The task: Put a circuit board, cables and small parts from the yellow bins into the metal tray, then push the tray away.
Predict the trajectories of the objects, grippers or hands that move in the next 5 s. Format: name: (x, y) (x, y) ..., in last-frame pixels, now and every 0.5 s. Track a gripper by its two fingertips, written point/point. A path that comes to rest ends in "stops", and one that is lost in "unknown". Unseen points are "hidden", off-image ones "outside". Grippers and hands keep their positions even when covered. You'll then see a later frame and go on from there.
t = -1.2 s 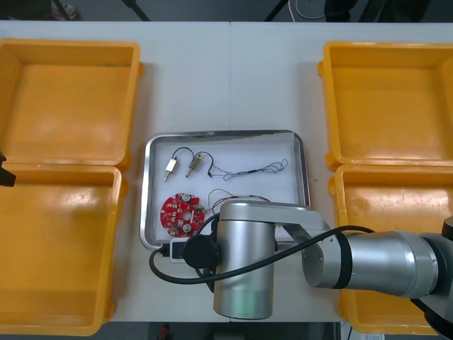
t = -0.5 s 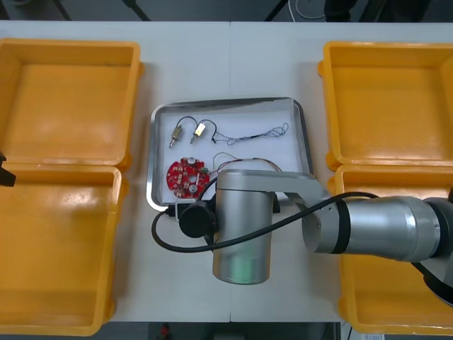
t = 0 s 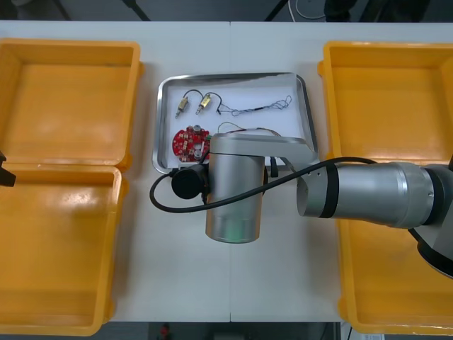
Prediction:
metal tray: (234, 123) (231, 105) (230, 91) (229, 78) (228, 70) stops
red circuit board with wires: (202, 143) (199, 123) (199, 109) (200, 95) (199, 87) stops
cable with two brass connectors: (227, 104) (224, 87) (224, 74) (224, 60) (223, 52) stops
robot's right gripper: (236, 172)/(236, 166) (231, 150)/(231, 145) (223, 137)/(223, 132) (226, 123)/(226, 118) (224, 111)/(224, 106) (224, 122)/(227, 100) (220, 133)/(229, 109) (256, 136)/(273, 113) (329, 140)/(353, 128) (402, 164)/(429, 161) (437, 200)/outside

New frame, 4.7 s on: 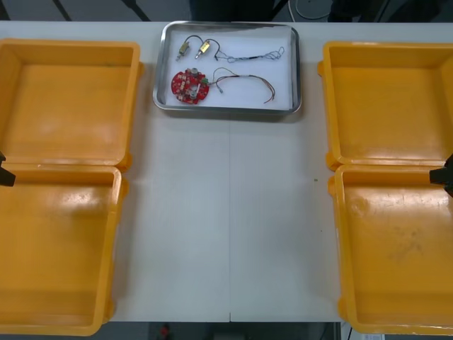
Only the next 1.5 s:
robot's right gripper: (429, 177)/outside (439, 211)/outside stops

